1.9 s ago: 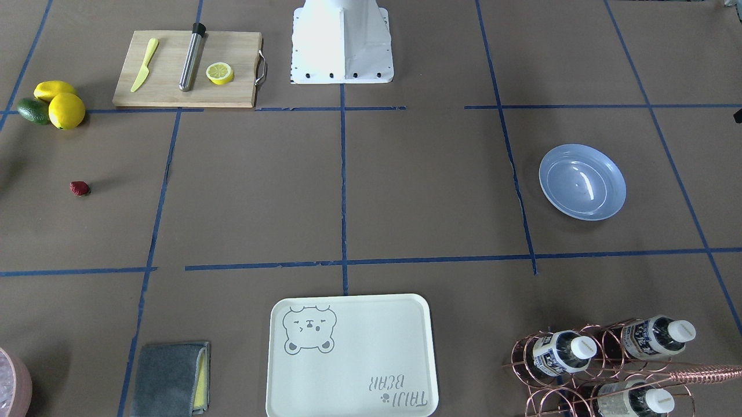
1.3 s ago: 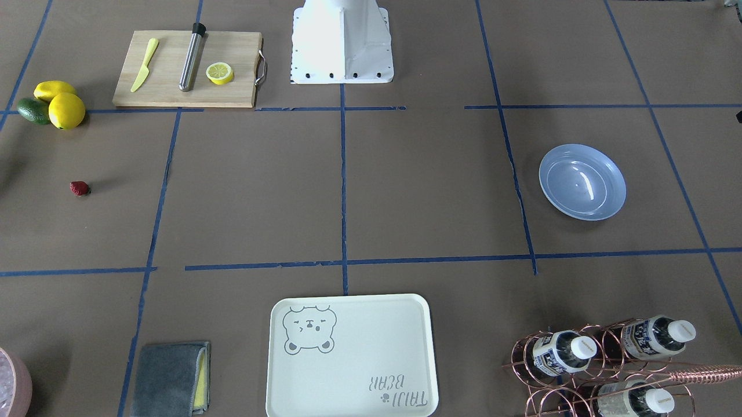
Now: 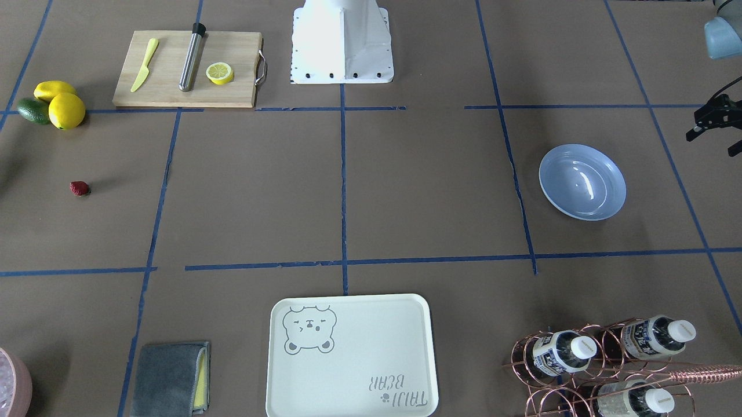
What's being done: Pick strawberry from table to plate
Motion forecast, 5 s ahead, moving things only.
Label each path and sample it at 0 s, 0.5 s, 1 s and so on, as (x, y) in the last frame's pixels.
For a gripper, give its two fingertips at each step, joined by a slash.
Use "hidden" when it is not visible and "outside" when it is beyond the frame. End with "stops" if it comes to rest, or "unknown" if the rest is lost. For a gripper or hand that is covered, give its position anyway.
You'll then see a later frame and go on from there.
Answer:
light blue plate: (582, 182) (582, 182) (582, 182) (582, 182) (582, 182) (582, 182) (568, 189) (536, 193) (406, 176) (383, 177) (361, 179)
robot's left gripper: (729, 153)/(690, 138) (676, 164)/(642, 149) (657, 177)/(624, 163) (653, 184)/(621, 174) (645, 189)/(613, 179) (631, 191)/(604, 182) (617, 192)/(611, 191) (580, 195)/(577, 195) (447, 178)/(445, 177) (372, 170)/(370, 170) (378, 177)/(376, 177)

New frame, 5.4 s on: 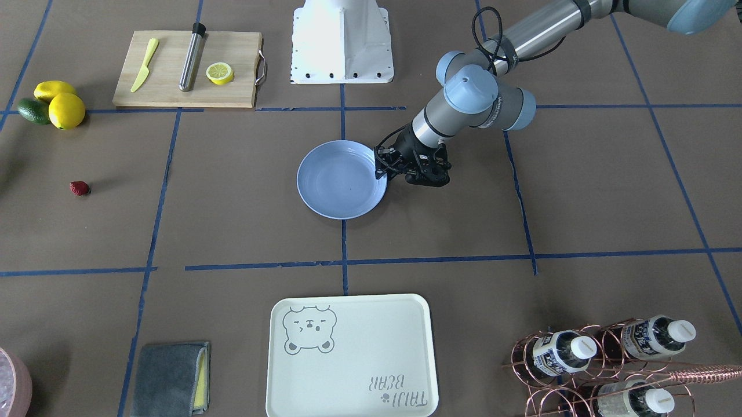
small red strawberry: (79, 188) (79, 188) (79, 188) (79, 188) (79, 188) (79, 186) (102, 180) (181, 170) (256, 165) (327, 164) (339, 169)
robot's left gripper: (382, 178)/(378, 177) (391, 174)/(364, 169) (392, 174)/(364, 169) (393, 175)/(366, 169) (394, 174)/(365, 169) (394, 174)/(365, 169) (394, 172)/(365, 167) (432, 167)/(403, 158) (519, 171)/(488, 159) (588, 161)/(554, 149) (593, 161)/(557, 148)
robot's right gripper: outside (14, 145)/outside (74, 160)/(34, 164) (96, 182)/(57, 182) (105, 191)/(67, 191) (97, 188)/(74, 188) (98, 178)/(85, 179) (173, 167)/(161, 169) (287, 157)/(274, 159) (342, 162)/(329, 163) (351, 172)/(339, 172)

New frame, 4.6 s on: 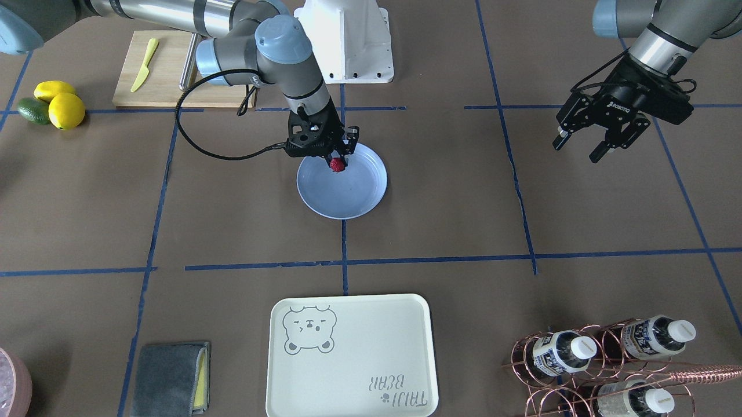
robot's left gripper: (590, 161)/(556, 149) (593, 161)/(558, 148) (593, 160)/(557, 147) (593, 161)/(557, 149) (599, 165)/(563, 154) (665, 168)/(622, 154) outside/(730, 154) outside outside outside outside
robot's right gripper: (345, 163)/(332, 164) (351, 172)/(338, 173) (347, 173)/(334, 174) (348, 173)/(328, 173) (336, 149)/(297, 151) (231, 132)/(189, 136) (85, 138)/(37, 150) outside outside stops

